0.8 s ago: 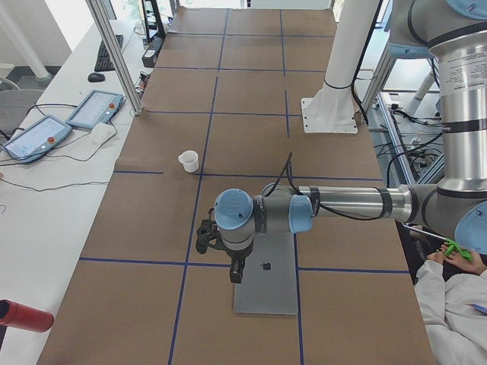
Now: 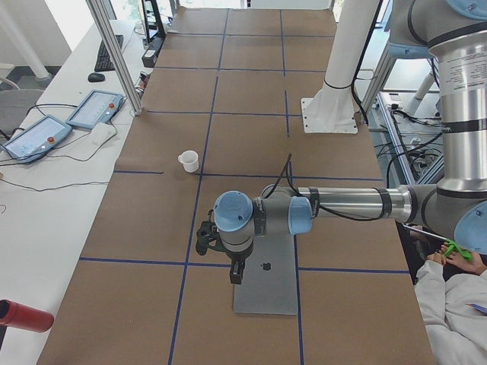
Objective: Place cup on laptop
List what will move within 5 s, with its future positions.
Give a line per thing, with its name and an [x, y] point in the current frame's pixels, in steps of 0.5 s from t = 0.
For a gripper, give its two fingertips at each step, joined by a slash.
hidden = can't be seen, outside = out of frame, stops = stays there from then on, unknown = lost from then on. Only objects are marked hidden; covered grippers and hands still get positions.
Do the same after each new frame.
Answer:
white cup: [189, 161] hidden hidden [189, 161] [189, 161] [189, 161] [188, 161] [187, 160] [209, 181] [232, 203] [252, 226]
robot's left gripper: [237, 276]/[242, 248] [205, 251]/[215, 226] [175, 203]/[186, 182] [171, 169]/[179, 152] [173, 163]/[179, 147] [180, 167]/[185, 153] [184, 165]/[186, 161] [178, 164]/[179, 161] [177, 175]/[177, 172] [207, 204]/[208, 200] [239, 231]/[240, 227]

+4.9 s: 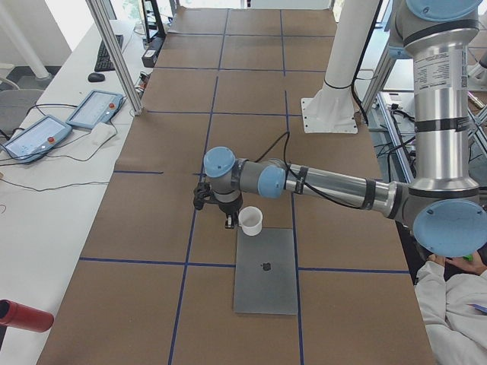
white cup: [250, 221] [258, 247] [263, 263] stops
robot's left gripper: [235, 224]/[235, 221] [246, 253]/[246, 249] [248, 266]/[248, 262] [250, 265]/[251, 260] [248, 265]/[249, 251] [243, 256]/[248, 233] [241, 267]/[247, 241] [247, 269]/[252, 241] [244, 266]/[249, 239] stops

